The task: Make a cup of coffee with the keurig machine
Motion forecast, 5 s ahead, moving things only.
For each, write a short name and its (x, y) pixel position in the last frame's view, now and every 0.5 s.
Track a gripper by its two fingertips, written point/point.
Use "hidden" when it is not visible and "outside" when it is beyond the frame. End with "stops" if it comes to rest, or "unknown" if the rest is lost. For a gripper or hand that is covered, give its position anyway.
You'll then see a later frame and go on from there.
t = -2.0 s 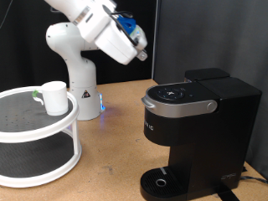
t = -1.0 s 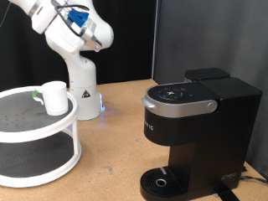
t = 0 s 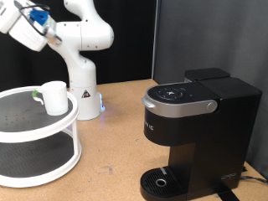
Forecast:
white mug with green-taped handle: (54, 98) (54, 98) (54, 98) (54, 98) (54, 98) (54, 98) (54, 98) (54, 98) (54, 95) (54, 90) (56, 87)
robot gripper: (59, 44)/(60, 41) (49, 43)/(50, 40) (32, 45)/(33, 41) (26, 48)/(28, 44) (27, 65)/(30, 60) (29, 83)/(34, 71) (32, 95)/(39, 79) (35, 98)/(41, 84) (37, 95)/(41, 84) (38, 90)/(41, 82) (40, 86)/(43, 81)

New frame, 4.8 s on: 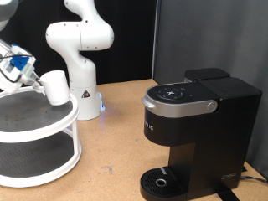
white mug with green-taped handle: (54, 88) (58, 87) (67, 89) (89, 99) (98, 106) (108, 113) (111, 130) (117, 142) (129, 152) (141, 159) (151, 164)
robot gripper: (39, 87)/(41, 81) (42, 86)/(45, 80) (50, 87)/(53, 82) (73, 96)/(75, 91) (82, 103)/(85, 98) (92, 110)/(95, 104) (95, 127)/(98, 121) (101, 140)/(104, 133) (114, 149)/(117, 143) (125, 156)/(128, 149) (133, 162)/(136, 153)

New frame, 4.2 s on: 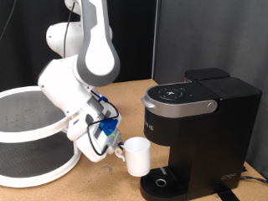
white mug with green-taped handle: (136, 156) (145, 161) (154, 165) (164, 170) stops
robot gripper: (121, 153)/(124, 147) (129, 158)/(131, 150) (137, 164)/(139, 154) (144, 169)/(147, 157) (133, 165)/(136, 146) (119, 157)/(124, 135) (116, 146)/(122, 126) (112, 124)/(119, 107) (108, 101)/(115, 88) (120, 87)/(123, 74) (133, 72)/(131, 60)

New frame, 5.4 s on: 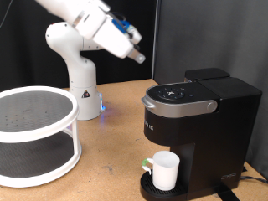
robot gripper: (143, 60)/(138, 49) (157, 54)/(148, 44) (175, 46)/(159, 44) (190, 37)/(166, 36) (194, 41)/(168, 39) (195, 48)/(170, 44) (189, 58)/(160, 55) (186, 64)/(159, 59) (178, 77)/(158, 72) (171, 85)/(164, 83) (171, 91)/(166, 89)

